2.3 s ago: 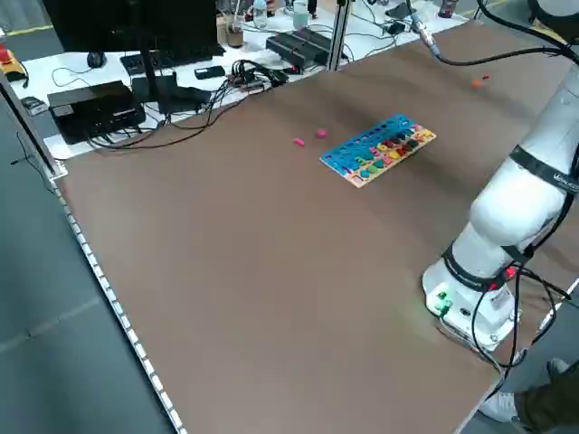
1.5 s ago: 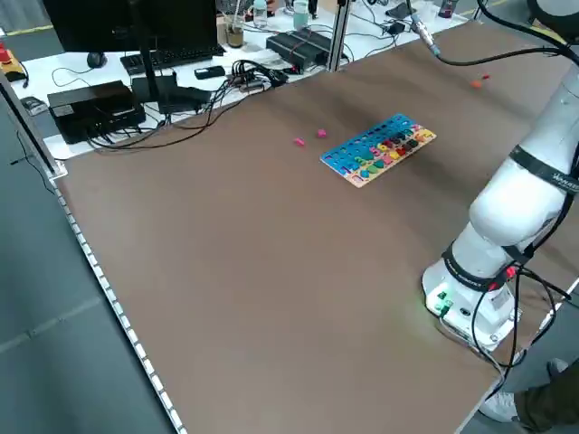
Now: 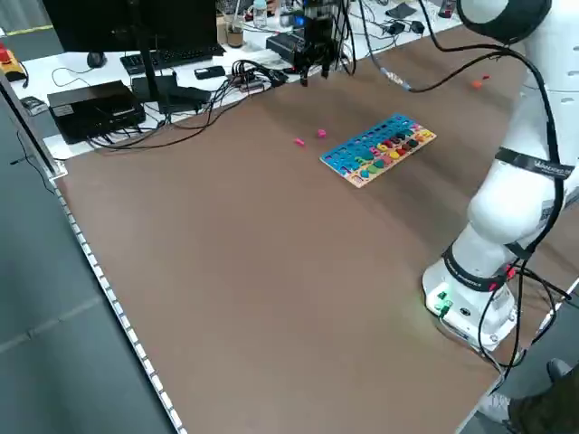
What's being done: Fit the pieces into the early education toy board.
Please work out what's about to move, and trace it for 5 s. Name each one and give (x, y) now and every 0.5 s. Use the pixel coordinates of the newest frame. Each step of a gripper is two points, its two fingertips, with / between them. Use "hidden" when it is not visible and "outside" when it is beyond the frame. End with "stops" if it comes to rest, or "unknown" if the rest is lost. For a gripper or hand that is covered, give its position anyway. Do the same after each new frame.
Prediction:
blue wooden puzzle board: (378, 149) (378, 149) (378, 149) (378, 149) (378, 149) (379, 149) (382, 146) (385, 144) (390, 141) (398, 136) (404, 131)
left gripper: (304, 86)/(325, 78) (313, 113)/(326, 106) (323, 141)/(327, 135) (332, 168)/(328, 164) (334, 173)/(330, 169) (336, 176)/(333, 173) (341, 173)/(338, 169) (345, 169)/(343, 166) (351, 165)/(349, 162) (360, 160)/(358, 157) (367, 155)/(366, 151)
right gripper: outside outside outside (489, 56)/(498, 60) (482, 66)/(490, 69) (476, 74)/(484, 76) (475, 77)/(482, 79) (475, 81)/(481, 82) (474, 83)/(479, 84) stops

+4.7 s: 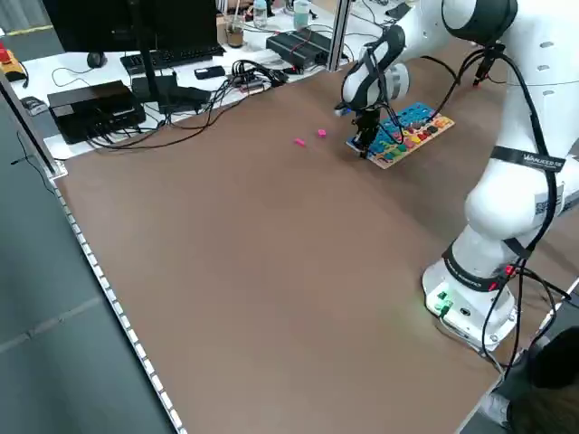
blue wooden puzzle board: (401, 134) (407, 129) (411, 125) (415, 122) (419, 120) (421, 118) (424, 117) (427, 115) stops
left gripper: (364, 158)/(362, 155) (370, 152)/(369, 149) (374, 148)/(373, 144) (378, 144)/(377, 141) (382, 141)/(381, 138) (386, 139)/(385, 136) (389, 137)/(389, 134) (393, 136)/(392, 133) (395, 135)/(394, 132) (383, 124)/(384, 120) (361, 106)/(366, 102)
right gripper: (474, 85)/(479, 86) (473, 86)/(478, 87) (473, 86)/(478, 87) (473, 86)/(478, 87) (474, 84)/(479, 85) (477, 79)/(482, 80) (489, 71)/(493, 72) (493, 67)/(497, 68) (478, 70)/(483, 70) (469, 76)/(473, 76) (463, 84)/(467, 85)

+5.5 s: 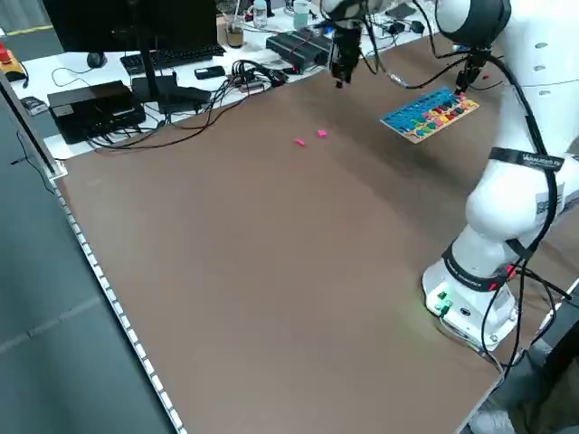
left gripper: (339, 88)/(347, 83) (306, 93)/(320, 85) (298, 113)/(313, 105) (297, 129)/(312, 121) (297, 138)/(310, 130) (298, 143)/(310, 136) (298, 147)/(309, 139) (298, 147)/(308, 141) (299, 148)/(307, 142) stops

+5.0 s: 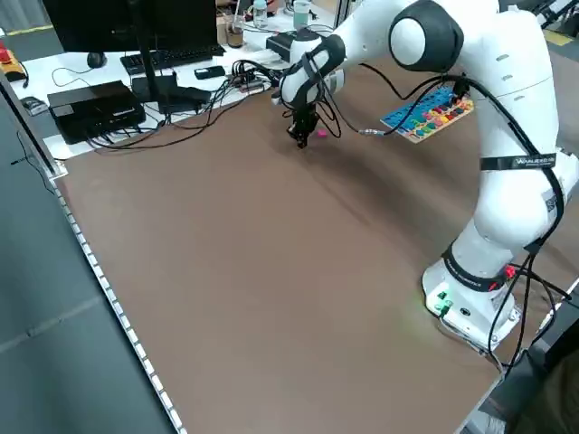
small pink piece: (300, 143) (315, 133) (331, 123) (349, 119) (370, 119) (378, 117) (387, 116) (395, 115) (402, 114) (405, 117) (408, 120)
left gripper: (301, 148)/(305, 145) (317, 138)/(320, 135) (332, 129)/(336, 126) (351, 125)/(354, 122) (371, 125)/(375, 122) (379, 123)/(383, 120) (388, 121)/(391, 118) (396, 120)/(400, 117) (403, 119)/(407, 116) (406, 122)/(410, 119) (409, 124)/(413, 122)
right gripper: (452, 99)/(457, 100) (452, 99)/(457, 100) (452, 99)/(457, 100) (451, 98)/(458, 100) (451, 98)/(459, 99) (461, 73)/(469, 76) outside outside outside outside outside

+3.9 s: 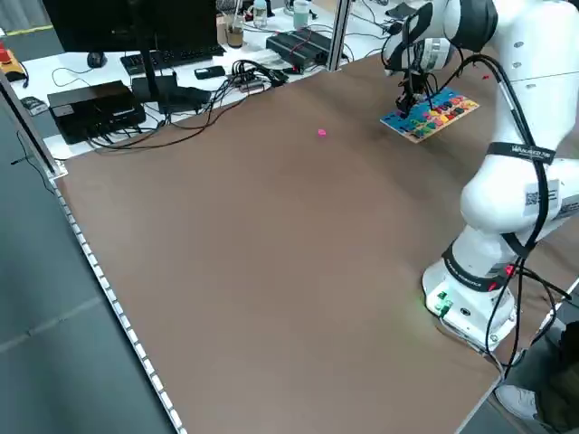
small pink piece: (402, 114) (405, 117) (408, 119) (411, 122) (407, 123) (405, 124) stops
left gripper: (403, 118)/(406, 116) (406, 121)/(409, 118) (409, 124)/(412, 121) (412, 127)/(415, 124) (408, 127)/(411, 125) (406, 129)/(410, 126) stops

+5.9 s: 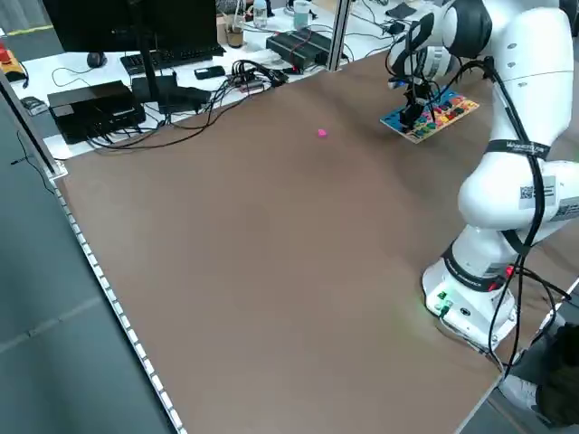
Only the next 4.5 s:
left gripper: (404, 131)/(412, 127) (381, 118)/(389, 113) (358, 105)/(366, 100) (340, 106)/(348, 102) (324, 118)/(334, 115) (320, 125)/(330, 122) (318, 131)/(329, 128) stops

